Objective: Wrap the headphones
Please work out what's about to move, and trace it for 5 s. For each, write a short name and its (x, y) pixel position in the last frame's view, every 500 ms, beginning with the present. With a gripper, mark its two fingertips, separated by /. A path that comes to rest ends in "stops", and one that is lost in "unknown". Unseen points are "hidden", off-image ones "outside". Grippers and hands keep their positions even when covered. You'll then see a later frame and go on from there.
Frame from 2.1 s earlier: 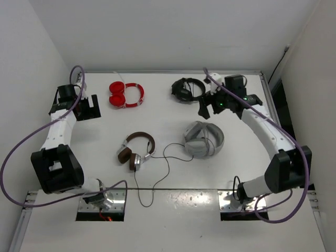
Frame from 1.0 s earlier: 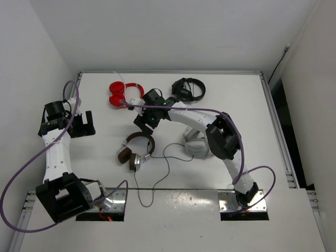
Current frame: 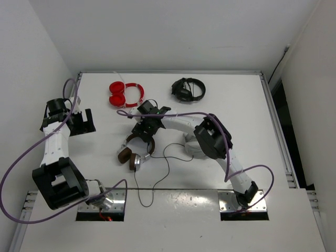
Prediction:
brown and silver headphones with black cable: (136, 151) (138, 145) (144, 128) (150, 116) (146, 127) (143, 130) (144, 130) (148, 121) (164, 80) (164, 67) (164, 55)
robot's left gripper: (77, 133)/(95, 130) (79, 133)/(97, 129) (78, 118)/(95, 116) (86, 116)/(101, 114) (83, 116)/(100, 115) (83, 118)/(100, 117) (83, 118)/(100, 117) (85, 117)/(102, 118) (98, 123)/(112, 128) (129, 131)/(139, 136) (144, 124)/(153, 129)
robot's right gripper: (145, 141)/(153, 127) (146, 140)/(147, 137) (156, 123)/(156, 123) (173, 98)/(174, 98) (162, 122)/(163, 122) (159, 127)/(162, 125) (157, 127)/(161, 124) (164, 122)/(165, 122) (179, 74)/(180, 74) (187, 63)/(188, 63) (182, 60)/(183, 61)

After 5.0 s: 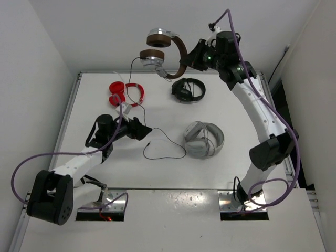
brown and silver headphones with black cable: (164, 55) (163, 56) (170, 60) (174, 77) (171, 92) (171, 110) (171, 122) (166, 130) (162, 133) (159, 132) (156, 127)
robot's left gripper: (143, 124)/(152, 129) (150, 121)/(158, 126) (154, 121)/(154, 121) (147, 119)/(147, 119) (142, 120)/(142, 120) (131, 103)/(131, 103) (123, 83)/(123, 83) (128, 81)/(128, 81) (131, 77)/(131, 77) (139, 83)/(139, 83) (142, 90)/(142, 90)
robot's right gripper: (181, 61)/(182, 61) (181, 62)/(182, 63) (185, 61)/(186, 62) (196, 75)/(198, 75) (186, 89)/(186, 89) (185, 92)/(186, 91) (179, 103)/(179, 102) (172, 112)/(172, 111) (165, 115)/(165, 114) (161, 116)/(161, 115) (160, 107)/(160, 106)

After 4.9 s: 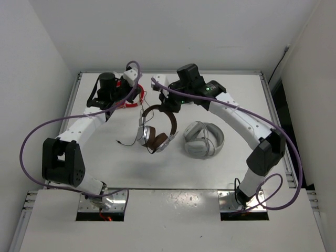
brown and silver headphones with black cable: (156, 129) (156, 113) (164, 91) (167, 87) (164, 81) (162, 73) (162, 65) (163, 60) (177, 59) (171, 71) (167, 78)
robot's left gripper: (141, 89)/(141, 89) (139, 105)/(139, 105) (136, 115)/(142, 119) (132, 122)/(138, 127) (135, 125)/(139, 128) (138, 133)/(142, 139) (140, 131)/(145, 136) (145, 134)/(145, 134) (148, 137)/(148, 137) (156, 103)/(156, 103) (158, 95)/(158, 95)
robot's right gripper: (160, 109)/(160, 108) (166, 93)/(167, 92) (179, 87)/(180, 87) (185, 83)/(186, 82) (181, 71)/(181, 71) (181, 64)/(182, 63) (181, 54)/(182, 53) (185, 51)/(186, 50) (205, 54)/(207, 54) (191, 67)/(192, 67) (187, 76)/(188, 76)

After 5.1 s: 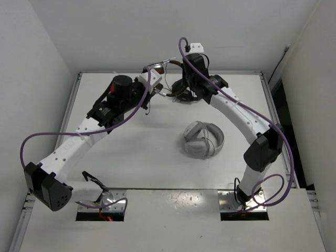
brown and silver headphones with black cable: (167, 78) (170, 84) (177, 103) (171, 113) (167, 119) (164, 121) (166, 107) (170, 103) (170, 99) stops
robot's left gripper: (155, 92)/(155, 92) (136, 73)/(136, 73) (122, 52)/(122, 52) (129, 49)/(129, 49) (143, 60)/(143, 60) (140, 68)/(140, 68) (124, 99)/(124, 99) (127, 119)/(127, 119) (137, 126)/(138, 126) (138, 129)/(142, 130) (135, 124)/(139, 128)
robot's right gripper: (187, 76)/(188, 76) (191, 83)/(192, 82) (196, 98)/(197, 98) (188, 105)/(189, 104) (181, 105)/(182, 104) (179, 104)/(180, 104) (184, 92)/(185, 91) (190, 88)/(191, 87) (188, 92)/(190, 92) stops

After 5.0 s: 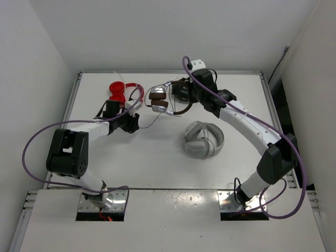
brown and silver headphones with black cable: (170, 98) (171, 98) (172, 98) (173, 99) (171, 98) (172, 99) (175, 94) (179, 88) (186, 75) (177, 82) (173, 92)
robot's left gripper: (135, 124)/(139, 128) (141, 118)/(143, 122) (137, 123)/(138, 128) (134, 122)/(136, 127) (138, 120)/(139, 125) (140, 125)/(139, 129) (137, 126)/(137, 126) (130, 131)/(131, 131) (140, 132)/(140, 132) (163, 120)/(163, 120) (168, 106)/(168, 106)
robot's right gripper: (190, 93)/(191, 93) (190, 94)/(191, 94) (192, 94)/(193, 93) (192, 95)/(193, 95) (190, 94)/(191, 94) (191, 94)/(192, 94) (191, 95)/(192, 95) (198, 89)/(199, 89) (203, 85)/(204, 86) (196, 90)/(197, 90) (194, 93)/(195, 93)

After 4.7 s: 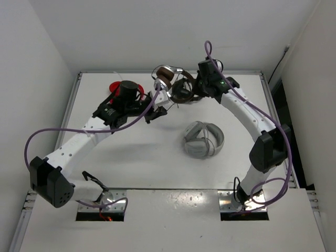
brown and silver headphones with black cable: (174, 84) (173, 96) (172, 108) (165, 117) (163, 121) (160, 122) (154, 126) (148, 129) (145, 131) (144, 130) (144, 127)
robot's left gripper: (167, 113)/(167, 113) (166, 102)/(166, 102) (158, 82)/(159, 82) (159, 78)/(159, 78) (158, 83)/(158, 83) (162, 94)/(162, 94) (143, 107)/(143, 107) (141, 126)/(141, 126) (136, 132)/(136, 132) (135, 141)/(135, 140) (121, 129)/(125, 128)
robot's right gripper: (193, 91)/(194, 91) (196, 95)/(197, 95) (196, 105)/(198, 105) (183, 110)/(184, 109) (181, 108)/(182, 107) (180, 108)/(181, 107) (179, 106)/(180, 105) (162, 115)/(163, 115) (159, 122)/(160, 121) (160, 124)/(161, 123) (162, 121)/(163, 121)

